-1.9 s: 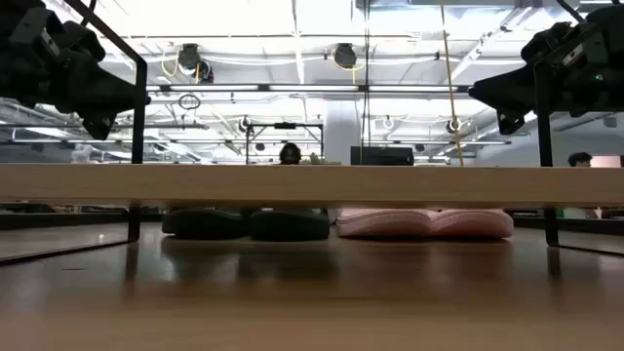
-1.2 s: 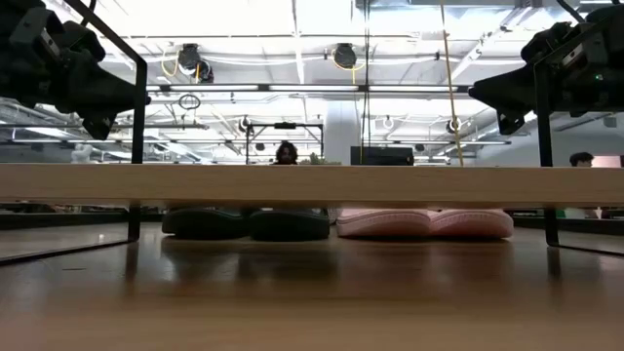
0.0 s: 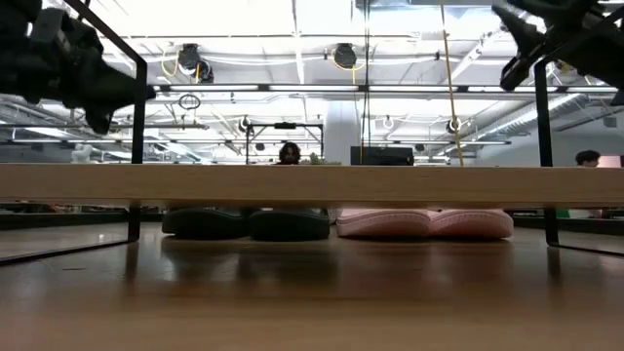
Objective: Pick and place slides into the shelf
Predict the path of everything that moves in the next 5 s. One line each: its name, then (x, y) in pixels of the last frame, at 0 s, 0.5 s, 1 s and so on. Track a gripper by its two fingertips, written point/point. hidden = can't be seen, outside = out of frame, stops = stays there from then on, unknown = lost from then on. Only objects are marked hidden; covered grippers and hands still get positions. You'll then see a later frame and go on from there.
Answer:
robot's left gripper: (159, 94)/(158, 90) (152, 20)/(151, 14) outside (184, 41)/(183, 37) (215, 106)/(216, 102) (221, 132)/(221, 128) (222, 164)/(222, 160) (233, 159)/(234, 155) (236, 145)/(236, 140) (231, 146)/(231, 141) (237, 157)/(237, 139)
robot's right gripper: (495, 27)/(489, 35) (491, 27)/(487, 35) outside (340, 42)/(340, 47) (368, 64)/(368, 68) (380, 61)/(380, 64) stops

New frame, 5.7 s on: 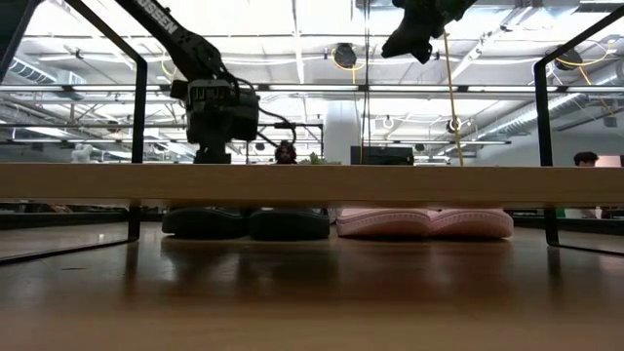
black slide sandal: (208, 216) (208, 216) (208, 216) (208, 216) (210, 207) (221, 157) (234, 90) (197, 52) (193, 54) (149, 60) (130, 62)
robot's left gripper: (221, 180)/(222, 159) (220, 185)/(219, 165) (215, 199)/(213, 179) (211, 193)/(208, 179) (209, 189)/(209, 188) (219, 131)/(219, 131) (237, 51)/(237, 51) (191, 3)/(191, 3) (207, 20)/(207, 20) (170, 17)/(170, 17) (169, 10)/(169, 10)
robot's right gripper: (383, 61)/(383, 65) (382, 57)/(382, 61) (378, 52)/(378, 57) (378, 52)/(378, 57) (378, 52)/(378, 57) (378, 52)/(378, 57) (378, 52)/(378, 57) (378, 55)/(378, 59) (388, 68)/(389, 71) (405, 51)/(407, 54) (410, 52)/(411, 55)

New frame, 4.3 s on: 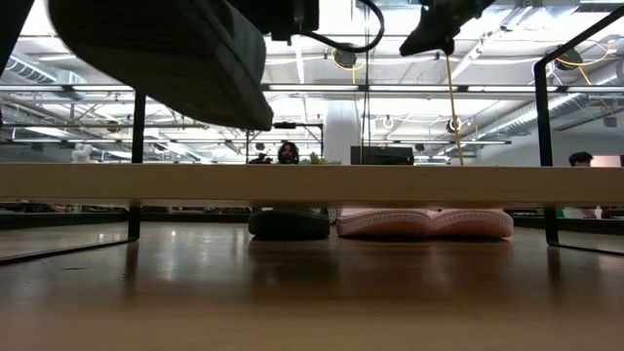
black slide sandal: (168, 57) (121, 65) (144, 58) (105, 69) (102, 80) (99, 103) (102, 116) (105, 118) (107, 120) (106, 121) (102, 119)
robot's left gripper: (180, 13)/(180, 13) (155, 30)/(155, 30) (169, 18)/(169, 18) (118, 28)/(118, 28) (111, 45)/(111, 45) (112, 50)/(112, 50) (121, 77)/(121, 77) (121, 80)/(121, 80) (124, 104)/(122, 98) (125, 104)/(124, 98) (127, 107)/(125, 83)
robot's right gripper: (401, 59)/(402, 61) (410, 53)/(412, 56) (409, 51)/(410, 54) (407, 48)/(409, 51) (400, 36)/(401, 40) (397, 31)/(398, 34) stops

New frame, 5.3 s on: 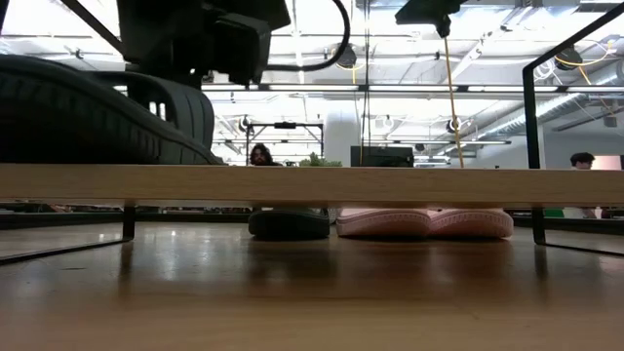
black slide sandal: (99, 117) (101, 115) (101, 114) (101, 114) (101, 114) (101, 115) (101, 113) (99, 109) (85, 111) stops
robot's left gripper: (136, 97)/(133, 66) (135, 96)/(132, 66) (133, 89)/(129, 57) (156, 104)/(152, 76) (149, 101)/(145, 72) (147, 105)/(144, 74) (126, 84)/(124, 76) (126, 82)/(126, 82) (98, 87)/(98, 87) (105, 71)/(105, 71) (104, 69)/(104, 69)
robot's right gripper: (396, 27)/(397, 31) (395, 23)/(396, 27) (395, 23)/(396, 27) (395, 23)/(396, 27) (395, 23)/(396, 27) (395, 23)/(396, 27) (395, 23)/(396, 27) (395, 23)/(396, 27) (395, 23)/(396, 27) (394, 20)/(394, 24) (391, 11)/(391, 16)

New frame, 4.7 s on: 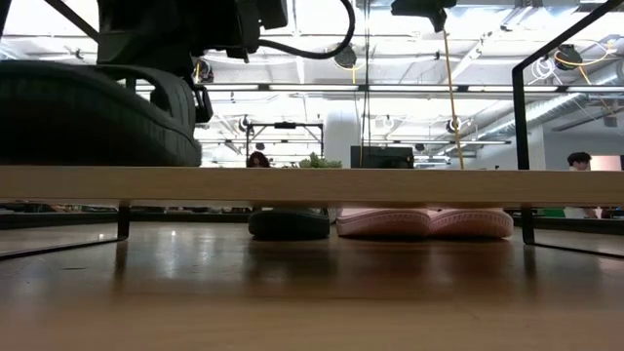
black slide sandal: (88, 117) (80, 110) (77, 107) (72, 117) (66, 122) stops
robot's left gripper: (106, 71)/(106, 71) (90, 67)/(90, 67) (88, 64)/(88, 64) (92, 71)/(87, 61) (96, 77)/(87, 61) (180, 77)/(175, 64) (261, 101)/(261, 96) (288, 100)/(288, 94) (299, 131)/(300, 122) (273, 164)/(276, 145) (276, 182)/(279, 166)
robot's right gripper: (392, 15)/(393, 20) (391, 11)/(391, 16) (390, 10)/(390, 15) (390, 10)/(390, 14) (390, 10)/(390, 14) (390, 10)/(390, 14) outside (391, 20)/(392, 22) (397, 34)/(398, 35) stops

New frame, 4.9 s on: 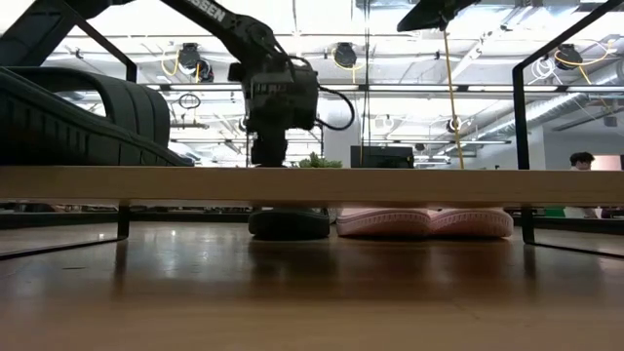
black slide sandal: (289, 217) (289, 217) (292, 218) (295, 218) (296, 218) (293, 218) (283, 188) (286, 105) (267, 44) (260, 40) (257, 60)
robot's left gripper: (278, 175)/(280, 159) (274, 193)/(277, 179) (275, 203)/(278, 188) (272, 194)/(274, 173) (275, 196)/(276, 174) (278, 185)/(278, 184) (265, 166)/(265, 166) (276, 81)/(276, 81) outside outside (243, 21)/(243, 21)

